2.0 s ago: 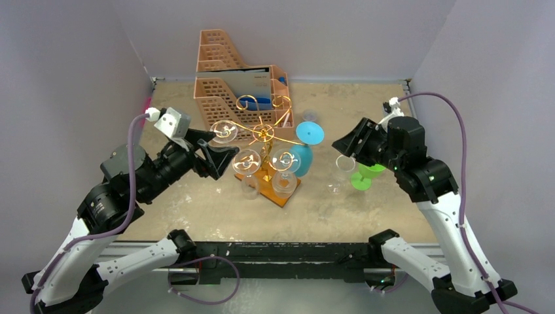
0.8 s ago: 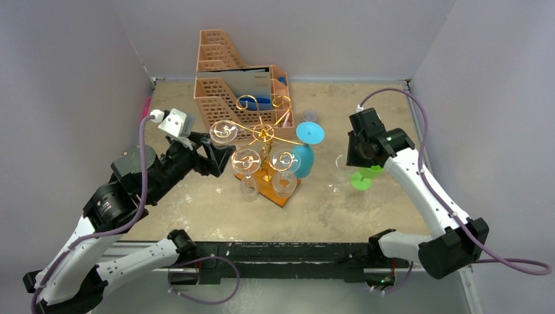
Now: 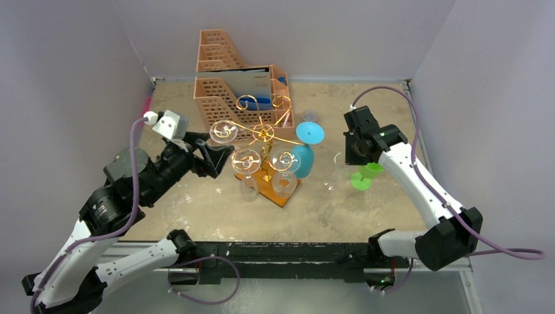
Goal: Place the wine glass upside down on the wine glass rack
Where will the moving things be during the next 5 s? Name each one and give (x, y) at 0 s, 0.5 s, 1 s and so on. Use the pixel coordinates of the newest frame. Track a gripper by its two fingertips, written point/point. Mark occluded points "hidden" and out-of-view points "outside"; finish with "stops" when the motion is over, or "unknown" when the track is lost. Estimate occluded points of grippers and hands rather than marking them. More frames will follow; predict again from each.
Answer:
clear wine glass: (340, 171) (339, 167) (349, 162) (364, 133) (363, 109) (353, 104) (350, 104) (350, 102) (335, 85) (321, 70) (288, 60)
robot's left gripper: (213, 134)/(233, 145) (217, 130)/(236, 141) (252, 122)/(267, 130) (289, 107)/(301, 107) (320, 93)/(326, 84) (337, 101)/(341, 92) (341, 94)/(342, 91) (343, 88)/(343, 87) (337, 80)/(338, 80) (326, 58)/(326, 59) (304, 53)/(305, 54)
robot's right gripper: (351, 163)/(351, 163) (354, 162)/(354, 162) (367, 161)/(368, 161) (384, 143)/(384, 143) (385, 118)/(386, 119) (378, 113)/(379, 113) (374, 115)/(374, 115) (373, 117)/(376, 116) (365, 130)/(378, 127) (364, 134)/(380, 131) (344, 129)/(361, 126)

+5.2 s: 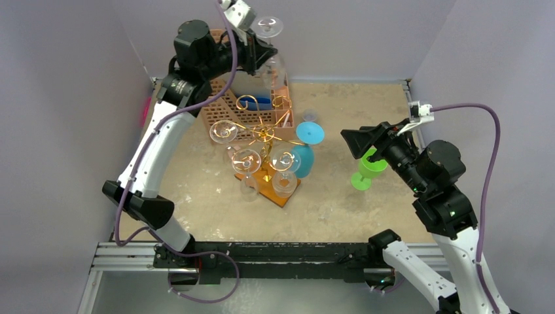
clear wine glass: (271, 57) (219, 72) (214, 84) (218, 99) (222, 109) (231, 110) (239, 117) (243, 119) (246, 119) (245, 118) (241, 117)
robot's left gripper: (275, 47)/(276, 48) (219, 63)/(220, 64) (212, 92)/(213, 93) (222, 106)/(222, 107) (226, 107)/(226, 108) (231, 105)/(232, 106) (242, 114)/(242, 116) (247, 118)/(247, 119) (247, 118)/(247, 119) (247, 117)/(247, 118) (243, 114)/(243, 115)
robot's right gripper: (343, 129)/(359, 126) (342, 129)/(358, 126) (338, 131)/(356, 128) (335, 134)/(353, 131) (333, 133)/(351, 131) (332, 131)/(350, 129) (333, 132)/(350, 130) (333, 132)/(350, 130) (332, 132)/(350, 131) (327, 132)/(344, 131) (312, 120)/(328, 120)

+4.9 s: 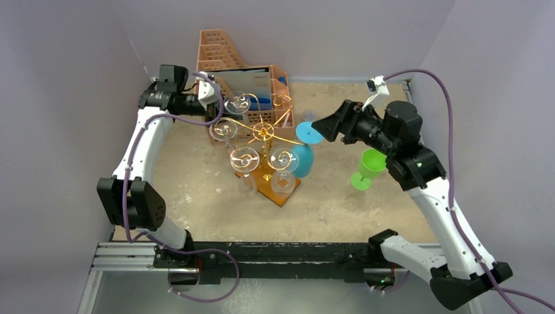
robot's left gripper: (243, 114)/(243, 116) (243, 114)/(243, 115) (244, 115)/(244, 116) (245, 115)/(245, 116) (252, 119)/(252, 120) (250, 110)/(250, 111) (245, 106)/(245, 107) (241, 107)/(242, 109) (242, 115)/(242, 116) (239, 111)/(240, 121) (224, 105)/(228, 118)
robot's right gripper: (314, 123)/(330, 123) (292, 105)/(306, 105) (287, 99)/(287, 99) (285, 99)/(285, 99) (285, 98)/(285, 98) (284, 98)/(284, 98) (282, 99)/(283, 99) (281, 101)/(285, 102) (282, 95)/(295, 97) (287, 93)/(302, 96) (294, 96)/(310, 98)

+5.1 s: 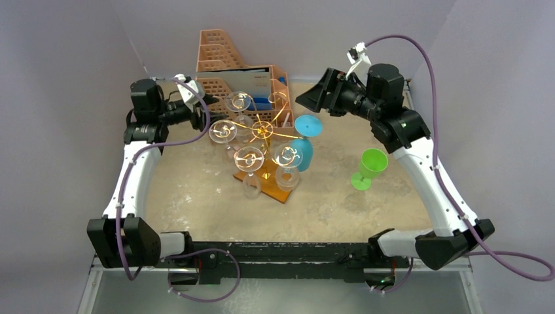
green wine glass: (369, 168) (369, 168) (369, 168) (369, 168) (368, 168) (369, 158) (372, 126) (375, 94) (375, 76) (372, 72) (367, 72)
robot's left gripper: (220, 102)/(226, 115) (175, 109)/(195, 110) (156, 133)/(182, 127) (187, 138)/(207, 142) (201, 136)/(217, 144) (205, 122)/(217, 134) (217, 80)/(224, 86) (275, 76)/(283, 76) (327, 80)/(337, 74) (342, 61)/(352, 54) (344, 56)/(349, 52)
robot's right gripper: (298, 98)/(315, 101) (342, 117)/(365, 121) (370, 151)/(389, 153) (356, 165)/(365, 165) (356, 164)/(359, 164) (362, 152)/(362, 152) (373, 124)/(373, 124) (373, 106)/(373, 106) (379, 93)/(379, 93) (370, 92)/(370, 92) (371, 96)/(371, 96)

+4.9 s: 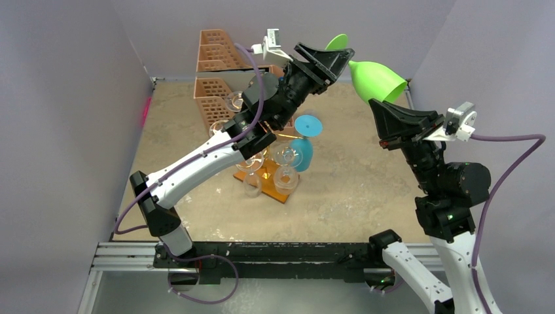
green wine glass: (369, 73) (364, 71) (360, 74) (355, 75) (347, 70) (346, 68) (350, 84) (350, 94) (353, 96) (351, 83) (340, 80)
robot's left gripper: (341, 58)/(351, 51) (344, 58)/(350, 54) (344, 59)/(348, 55) (339, 52)/(340, 51) (335, 47)/(336, 47) (340, 44)/(342, 45) (355, 77)/(356, 79) (358, 89)/(359, 91) (356, 91)/(357, 94) (325, 75)/(338, 95) (202, 90)/(223, 103)
robot's right gripper: (372, 96)/(372, 96) (368, 93)/(368, 93) (364, 97)/(364, 97) (358, 102)/(358, 102) (351, 122)/(371, 109) (349, 125)/(366, 115) (353, 104)/(360, 105) (371, 88)/(372, 94) (360, 86)/(360, 86) (364, 66)/(364, 66) (342, 65)/(342, 65)

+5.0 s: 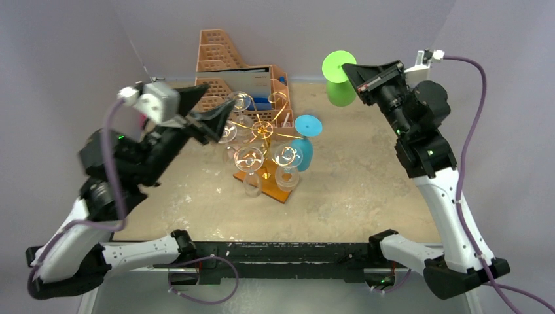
green wine glass: (340, 80) (309, 87) (282, 95) (271, 100) (271, 106) (277, 111) (285, 111) (287, 110) (289, 105) (285, 106) (281, 111)
robot's left gripper: (213, 85)/(235, 99) (154, 144)/(177, 150) (158, 151)/(182, 156) (156, 153)/(181, 158) (163, 148)/(188, 152) (168, 142)/(194, 146) (169, 142)/(195, 146) (168, 146)/(193, 149) (168, 147)/(192, 150) (169, 148)/(193, 152) (166, 152)/(190, 155)
robot's right gripper: (345, 65)/(345, 65) (313, 68)/(313, 68) (276, 76)/(276, 76) (269, 81)/(269, 81) (270, 89)/(270, 89) (272, 92)/(272, 92) (284, 92)/(284, 92) (283, 94)/(283, 94) (285, 93)/(285, 93) (280, 88)/(280, 88) (277, 88)/(284, 92)

